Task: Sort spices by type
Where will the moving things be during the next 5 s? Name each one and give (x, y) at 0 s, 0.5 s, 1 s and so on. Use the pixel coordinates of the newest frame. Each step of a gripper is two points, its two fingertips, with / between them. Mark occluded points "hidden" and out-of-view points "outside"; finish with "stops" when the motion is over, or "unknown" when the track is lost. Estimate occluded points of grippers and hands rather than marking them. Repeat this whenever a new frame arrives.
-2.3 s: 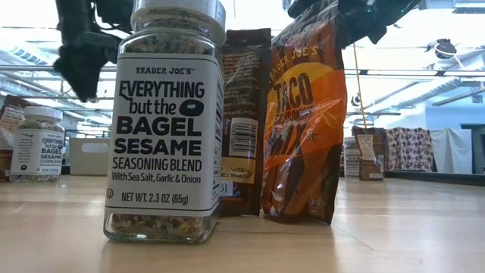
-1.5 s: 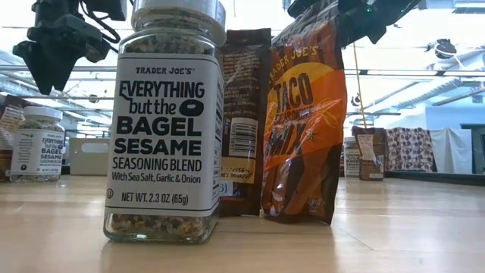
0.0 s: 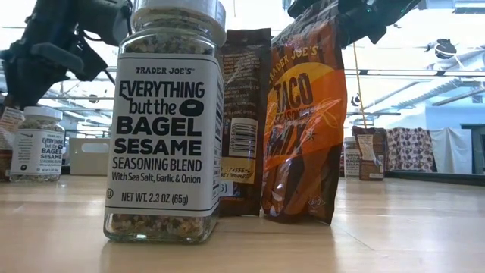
brown taco seasoning packet: (9, 139) (9, 139) (13, 139) (50, 130) (87, 122) (124, 113) (125, 126) (124, 142) hidden hidden hidden
robot's left gripper: (9, 108)/(19, 111) (21, 111)/(26, 113) (28, 113)/(28, 113) (59, 88)/(59, 88) (117, 66)/(117, 66) (122, 92)/(122, 92) (124, 105)/(124, 105) (124, 122)/(124, 122) (127, 128)/(127, 128) (127, 128)/(127, 128) (126, 137)/(126, 137)

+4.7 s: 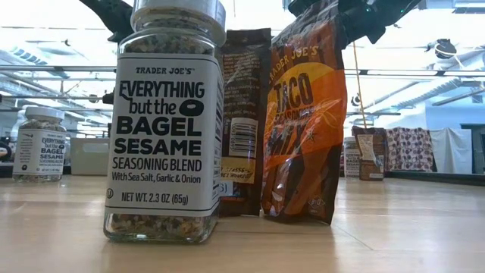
orange taco seasoning packet: (304, 119) (304, 119) (304, 119) (304, 119) (304, 119) (304, 119) (304, 119) (304, 119) (303, 119) (298, 119) (293, 118)
robot's left gripper: (127, 129)/(127, 129) (127, 136)/(126, 137) (128, 123)/(122, 129) (144, 92)/(142, 93) (168, 49)/(160, 32) (210, 26)/outside (226, 7)/outside (217, 79)/(191, 52) (214, 86)/(198, 70) (198, 72)/(197, 71) (158, 44)/(158, 44)

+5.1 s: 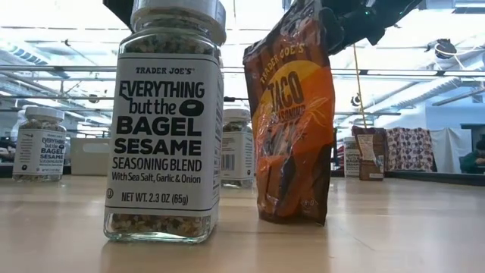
brown taco seasoning packet: hidden hidden (118, 90) (119, 103) (119, 115) hidden hidden hidden hidden hidden hidden
robot's left gripper: (153, 48)/(153, 48) (136, 68)/(136, 68) (112, 80)/(112, 80) (117, 92)/(117, 92) (116, 99)/(116, 99) (117, 120)/(117, 120) (119, 129)/(119, 129) (118, 130)/(121, 132) (117, 120)/(123, 124) (145, 101)/(152, 100) (195, 57)/(197, 50)
robot's right gripper: (269, 67)/(269, 67) (269, 68)/(269, 68) (271, 71)/(271, 71) (271, 71)/(271, 71) (272, 72)/(272, 72) (273, 75)/(273, 75) (275, 77)/(275, 77) stops

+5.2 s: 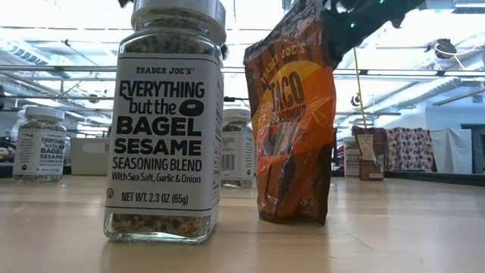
brown taco seasoning packet: (370, 153) (370, 153) (370, 153) (370, 153) (370, 153) (371, 153) (372, 153) (372, 153) (368, 148) (364, 142) (325, 116)
robot's left gripper: (227, 58)/(228, 52) (298, 70)/(303, 64) (341, 104)/(350, 101) (350, 123)/(361, 122) (352, 123)/(362, 120) (351, 137)/(360, 136) (361, 136)/(370, 135) (363, 134)/(369, 133) (366, 136)/(366, 136) (365, 117)/(365, 117) (343, 93)/(343, 93)
robot's right gripper: (290, 76)/(290, 76) (332, 80)/(332, 80) (341, 74)/(341, 74) (342, 76)/(342, 76) (342, 76)/(342, 76) (334, 68)/(334, 68) (338, 74)/(338, 74) (339, 75)/(339, 75) (339, 75)/(339, 75) (340, 69)/(340, 69) (341, 60)/(341, 60)

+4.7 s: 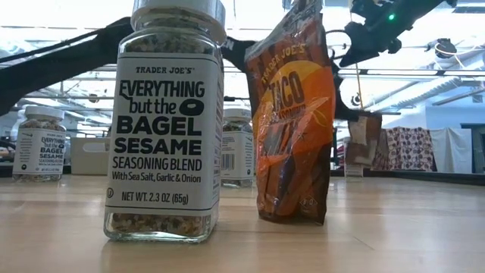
brown taco seasoning packet: (363, 140) (306, 103) (248, 66) (214, 44) hidden (123, 108) (114, 121) (105, 134) (101, 146) stops
robot's left gripper: (361, 116)/(361, 116) (319, 88)/(319, 88) (254, 52)/(254, 52) (198, 19)/(198, 19) (135, 58)/(135, 58) (112, 87)/(112, 87) (107, 101)/(107, 101) (100, 112)/(100, 112) (95, 125)/(95, 125) (94, 129)/(95, 129) (90, 126)/(98, 131)

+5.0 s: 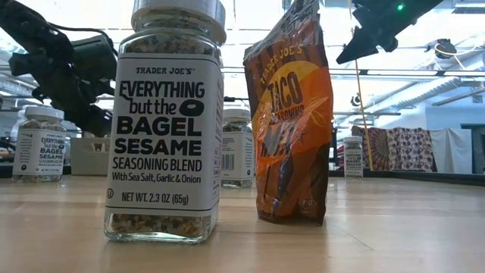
orange taco seasoning packet: (292, 118) (292, 118) (292, 118) (292, 118) (292, 118) (292, 118) (292, 118) (292, 119) (298, 119) (295, 87) (244, 25)
robot's left gripper: (90, 126)/(98, 131) (117, 98)/(131, 104) (166, 66)/(176, 60) (195, 20)/(192, 3) outside outside outside (278, 68)/(251, 47) (269, 75)/(252, 63) (262, 59)/(262, 59) outside
robot's right gripper: (338, 61)/(338, 61) (336, 61)/(336, 61) (319, 67)/(319, 67) (313, 57)/(313, 57) (313, 56)/(313, 56) (314, 52)/(314, 52) (317, 48)/(317, 48) stops

